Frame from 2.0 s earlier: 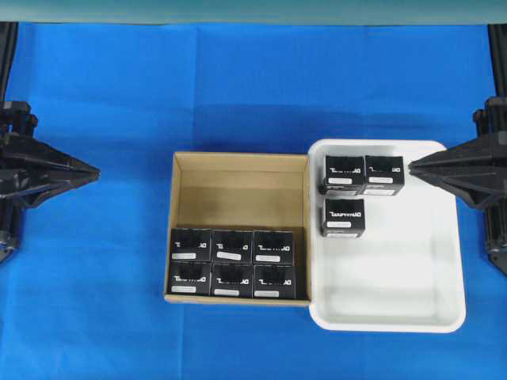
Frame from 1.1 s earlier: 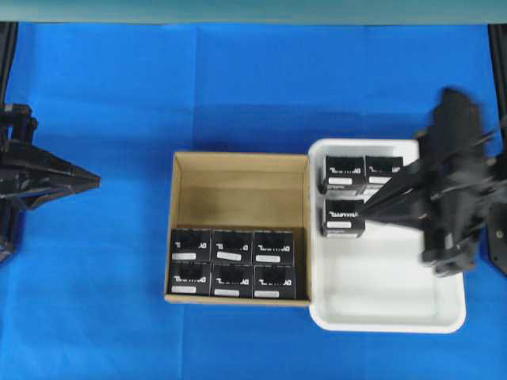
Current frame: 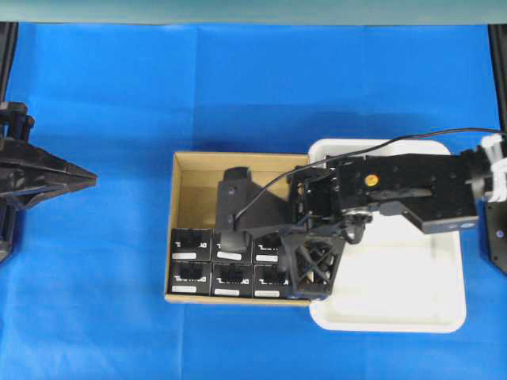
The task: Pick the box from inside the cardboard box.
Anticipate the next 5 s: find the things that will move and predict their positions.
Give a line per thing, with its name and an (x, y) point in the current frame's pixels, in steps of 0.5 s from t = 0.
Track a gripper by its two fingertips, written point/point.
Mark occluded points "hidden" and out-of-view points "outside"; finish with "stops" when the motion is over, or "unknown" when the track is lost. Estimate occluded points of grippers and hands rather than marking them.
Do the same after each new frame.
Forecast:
small black box with white label: (273, 247) (273, 247) (273, 247) (275, 238) (280, 216) (280, 211) (280, 208) (278, 201) (314, 200) (407, 207) (417, 217)
robot's right gripper: (283, 264)/(283, 241) (270, 269)/(272, 216) (266, 269)/(268, 218) (272, 257)/(274, 208) (270, 234)/(273, 186) (271, 237)/(273, 189) (270, 230)/(271, 192) (259, 222)/(259, 191) (296, 216)/(296, 179) (392, 230)/(392, 194) (405, 241)/(405, 208)

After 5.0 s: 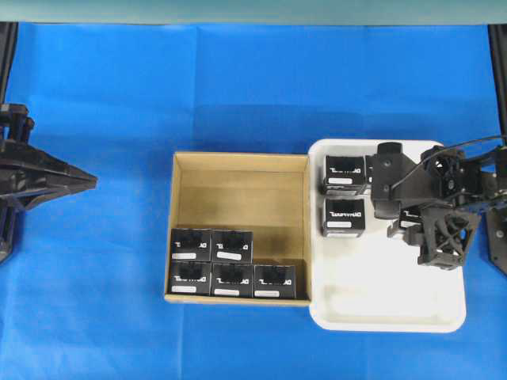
small black box with white label: (417, 217) (400, 220) (388, 219) stops
robot's right gripper: (405, 241)/(405, 209) (389, 243)/(389, 212) (375, 240)/(374, 209) (374, 240)/(373, 209) (368, 249)/(368, 200) (364, 244)/(366, 193) (380, 228)/(384, 172) (385, 221)/(386, 161) (405, 223)/(400, 156) (406, 228)/(400, 162) (406, 228)/(400, 163)

